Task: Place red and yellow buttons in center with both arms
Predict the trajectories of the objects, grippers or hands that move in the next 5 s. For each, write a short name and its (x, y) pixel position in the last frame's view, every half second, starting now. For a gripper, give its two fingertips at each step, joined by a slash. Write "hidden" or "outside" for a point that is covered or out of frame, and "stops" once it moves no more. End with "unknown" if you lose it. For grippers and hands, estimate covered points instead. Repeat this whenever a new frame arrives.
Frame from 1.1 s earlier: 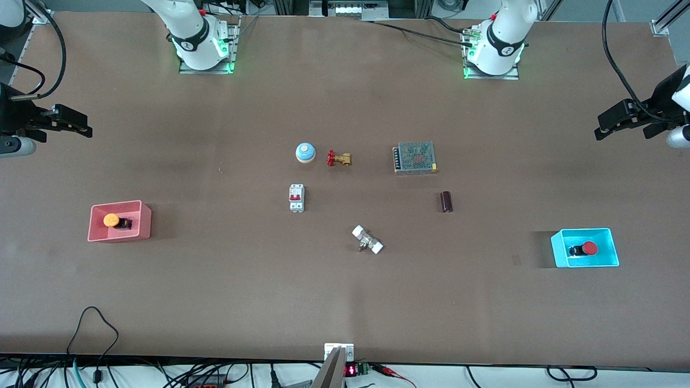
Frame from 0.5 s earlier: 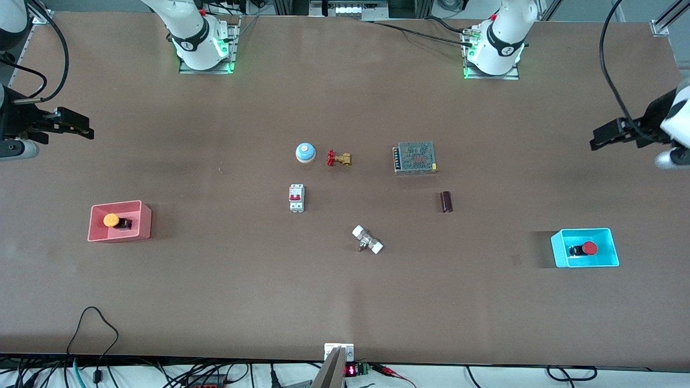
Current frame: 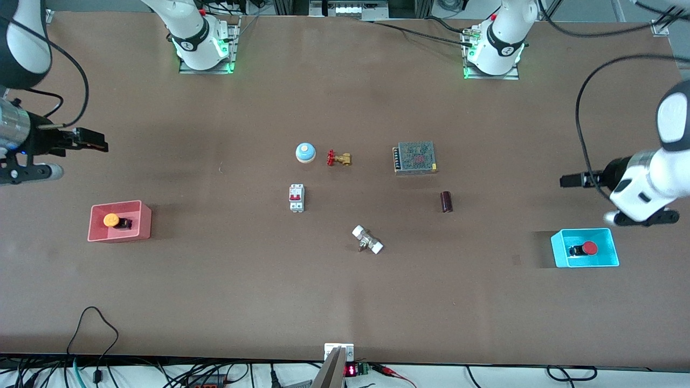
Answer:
robot's left gripper: (561, 183)/(597, 181) (579, 218)/(609, 212) (578, 234)/(608, 229) (571, 238)/(600, 237) (573, 240)/(602, 239) (570, 240)/(599, 240) (567, 242)/(594, 242) (569, 245)/(596, 246) (572, 248)/(593, 248) (576, 249)/(589, 249) (584, 251)/(596, 251)
robot's right gripper: (67, 153)/(105, 149) (84, 174)/(120, 170) (95, 186)/(130, 182) (78, 195)/(112, 191) (85, 207)/(119, 203) (82, 213)/(116, 211) (92, 220)/(123, 218) (95, 223)/(125, 220) (100, 222)/(130, 219) (111, 223)/(124, 222) (110, 221)/(122, 219)

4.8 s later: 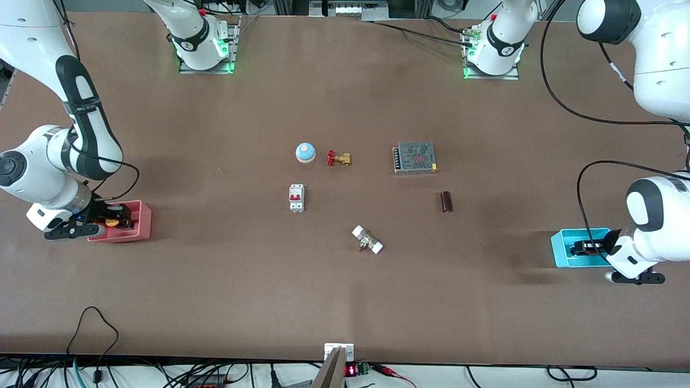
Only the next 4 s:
yellow push button: (118, 222) (120, 213) (180, 205) (215, 208) stops
red push button: (584, 249) (591, 241) (537, 213) (516, 207) (510, 202) stops
robot's left gripper: (578, 249)/(590, 249) (597, 238)/(610, 239) (526, 210)/(538, 211) (508, 205)/(519, 206) (500, 202)/(517, 204) (522, 211)/(554, 214) (589, 192)/(630, 190) (599, 180)/(641, 178) (603, 169)/(646, 167)
robot's right gripper: (112, 223)/(124, 221) (103, 211)/(116, 210) (179, 207)/(192, 207) (209, 211)/(221, 211) (213, 213)/(224, 213) (208, 213)/(228, 213) (186, 219)/(217, 220) (117, 186)/(152, 186) (55, 150)/(95, 153)

